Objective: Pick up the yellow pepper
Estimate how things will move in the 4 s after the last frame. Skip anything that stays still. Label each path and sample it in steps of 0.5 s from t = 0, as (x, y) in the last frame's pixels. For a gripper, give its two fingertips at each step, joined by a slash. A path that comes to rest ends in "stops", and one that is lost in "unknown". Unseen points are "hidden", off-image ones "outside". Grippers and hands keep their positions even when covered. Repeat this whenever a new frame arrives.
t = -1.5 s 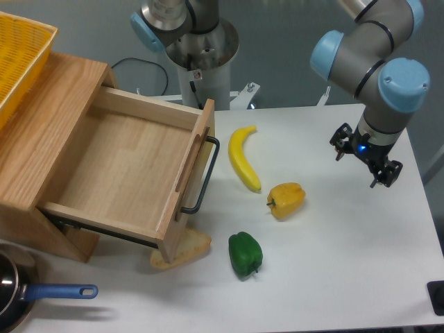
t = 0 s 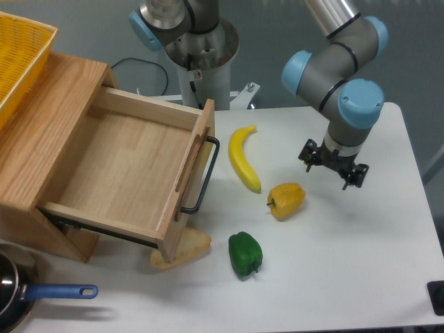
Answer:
yellow bell pepper: (287, 200) (287, 200) (287, 200) (286, 200) (285, 199) (285, 199) (295, 196) (308, 191) (321, 187)
robot gripper: (307, 171)/(344, 189) (295, 173)/(327, 196) (283, 175)/(309, 202) (279, 179)/(302, 205) (277, 183)/(298, 206) (274, 186)/(294, 207) (284, 183)/(304, 203) (296, 178)/(318, 199) (309, 173)/(332, 195)

